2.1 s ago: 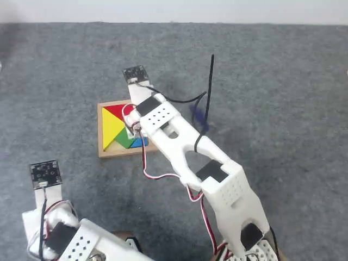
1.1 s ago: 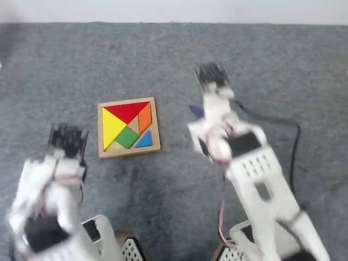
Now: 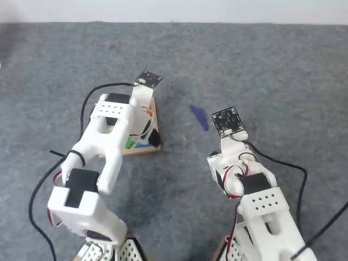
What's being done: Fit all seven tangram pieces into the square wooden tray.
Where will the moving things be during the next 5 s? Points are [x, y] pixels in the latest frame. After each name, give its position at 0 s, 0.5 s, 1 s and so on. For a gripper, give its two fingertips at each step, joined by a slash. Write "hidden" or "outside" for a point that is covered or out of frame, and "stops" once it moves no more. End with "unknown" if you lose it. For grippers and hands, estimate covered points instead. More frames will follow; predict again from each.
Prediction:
square wooden tray: [128, 127] [128, 127] [128, 127] [128, 127] [127, 126] [125, 124] [123, 122] [123, 123] [124, 124] [127, 126] [136, 131]
small blue triangle: [144, 141] [144, 142] [144, 142] [144, 142] hidden hidden [134, 138] [134, 140] [133, 142] [134, 145] [141, 152]
large red triangle: hidden hidden [127, 111] hidden hidden [124, 109] [123, 107] [124, 107] [127, 108] [131, 110] [141, 115]
large yellow triangle: [111, 127] [111, 127] [111, 127] hidden hidden [108, 124] [107, 121] hidden hidden hidden hidden
green square: [127, 138] [127, 138] [127, 138] [128, 138] hidden hidden [120, 133] [120, 134] [121, 135] [121, 135] hidden
orange parallelogram: [145, 119] [145, 119] [145, 119] hidden hidden hidden [140, 116] [141, 117] [142, 119] [146, 122] [156, 129]
left gripper: [136, 138]/[158, 146] [136, 137]/[156, 143] [137, 136]/[154, 140] [139, 136]/[155, 140] [140, 140]/[156, 144] [138, 139]/[155, 143] [132, 132]/[147, 137] [129, 135]/[144, 141] [130, 139]/[144, 145] [133, 143]/[145, 150] [141, 150]/[152, 158]

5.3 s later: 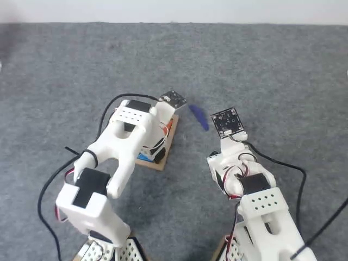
square wooden tray: [141, 134] [139, 137] [138, 137] [138, 136] [139, 135] [139, 134] [139, 134] [138, 136] [137, 140] [137, 143] [136, 144]
small blue triangle: [146, 156] [141, 160] [139, 160] [140, 158] [140, 156] [140, 156] [140, 156] [137, 157] [131, 158] [126, 160] [122, 159]
large red triangle: [148, 119] [148, 121] [147, 121] [148, 121] [148, 120] [148, 120] [148, 120] [148, 122] [148, 126] [148, 130] [148, 131]
orange parallelogram: [162, 134] [160, 138] [159, 139] [159, 138] [158, 137] [158, 136] [158, 136] [157, 140] [155, 145] [154, 150] [153, 151]
left gripper: [146, 154]/[157, 163] [140, 157]/[148, 166] [138, 156]/[147, 165] [131, 152]/[139, 159] [125, 148]/[131, 153] [127, 146]/[134, 151] [135, 151]/[143, 157] [136, 155]/[144, 162] [131, 155]/[138, 162] [126, 155]/[132, 162] [119, 153]/[125, 159]

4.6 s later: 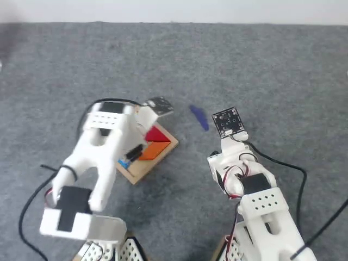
square wooden tray: [136, 144] [136, 144] [136, 144] [136, 144] [136, 144] [136, 144] [136, 144] [136, 144] [136, 144] [127, 145] [117, 147]
small blue triangle: [125, 160] [121, 159] [117, 157] hidden [96, 162] [93, 156] [92, 151] [92, 152] [93, 152] [86, 156] [75, 165]
large red triangle: [148, 131] [148, 131] [148, 131] [148, 131] [148, 131] [148, 131] [148, 131] [148, 131] [148, 131] [139, 131] [125, 131]
large yellow triangle: hidden hidden [125, 132] [125, 132] [125, 132] [125, 132] [125, 132] [125, 132] [125, 132] [116, 134] [103, 139]
green square: hidden hidden [127, 150] [127, 151] [127, 151] [127, 151] [127, 151] [127, 151] [126, 151] [118, 153] [110, 157]
orange parallelogram: [153, 151] [153, 151] [153, 151] [153, 151] [153, 151] [153, 151] [153, 151] [153, 151] [153, 151] [145, 150] [135, 149]
left gripper: [125, 156]/[130, 162] [117, 153]/[124, 158] [110, 150]/[117, 155] [116, 153]/[122, 158] [104, 158]/[110, 163] [79, 149]/[89, 152] [70, 142]/[86, 143] [70, 142]/[93, 142] [71, 142]/[99, 142] [65, 147]/[94, 145] [58, 154]/[84, 155]

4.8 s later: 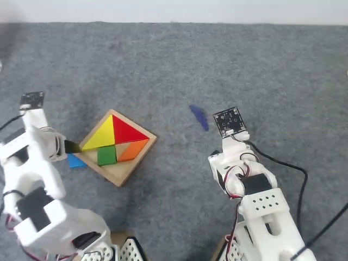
square wooden tray: [115, 147] [119, 147] [122, 148] [122, 148] [125, 146] [133, 133] [136, 129] stops
small blue triangle: [75, 162] [75, 169] [75, 170] [73, 170] [73, 170] hidden [73, 170] [73, 170] [75, 170] [76, 170] [77, 171]
large red triangle: [126, 132] [125, 130] [126, 131] [126, 131] [128, 129] [136, 116] [139, 112] stops
large yellow triangle: [103, 136] [104, 142] [107, 145] [107, 145] [109, 142] [117, 130] [120, 125] stops
green square: [107, 156] [115, 159] [120, 159] [120, 159] [122, 158] [131, 144] [134, 138] stops
orange parallelogram: [133, 150] [139, 146] [141, 145] [141, 145] [144, 143] [152, 129] [155, 124] stops
left gripper: [53, 153]/[81, 150] [66, 155]/[89, 163] [77, 154]/[100, 166] [85, 154]/[107, 167] [93, 155]/[115, 169] [105, 142]/[126, 156] [92, 128]/[113, 138] [65, 156]/[89, 156] [62, 166]/[85, 163] [65, 168]/[85, 166] [69, 170]/[86, 168]

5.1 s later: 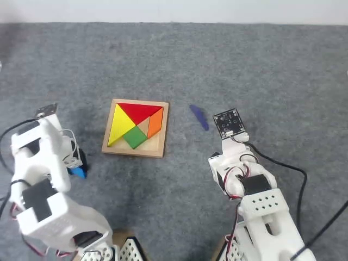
small blue triangle: [78, 171] [73, 163] [71, 161] [74, 163] [74, 163] [67, 157] stops
left gripper: [70, 171]/[86, 169] [63, 159]/[74, 158] [60, 156]/[82, 154] [64, 163]/[86, 162] [64, 160]/[81, 160] [58, 153]/[68, 152] [56, 153]/[67, 155] [55, 154]/[66, 158] [58, 155]/[71, 160] [60, 157]/[75, 161] [61, 155]/[76, 159]

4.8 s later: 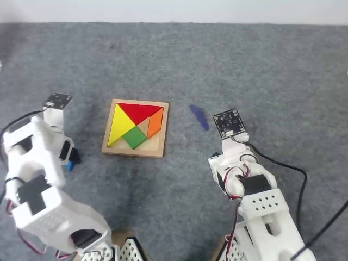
small blue triangle: [69, 162] [65, 154] [92, 147] [120, 142] stops
purple triangle: [200, 117] [200, 117] [200, 117] [200, 117] [200, 117] [200, 117] [200, 117] [200, 117] [200, 117] [200, 117] [182, 118]
left gripper: [61, 158]/[78, 162] [59, 150]/[72, 153] [88, 142]/[94, 150] [117, 137]/[117, 149] [116, 137]/[115, 148] [105, 126]/[108, 136] [93, 115]/[101, 124] [73, 128]/[84, 134] [51, 146]/[64, 148] [28, 165]/[45, 163] [29, 165]/[45, 164]
right gripper: [222, 171]/[229, 169] [222, 171]/[229, 169] [222, 171]/[229, 169] [222, 171]/[229, 169] [222, 170]/[230, 168] [224, 167]/[232, 164] [225, 163]/[233, 160] [216, 150]/[226, 146] [205, 135]/[216, 129] [193, 121]/[207, 112] [177, 120]/[188, 115]

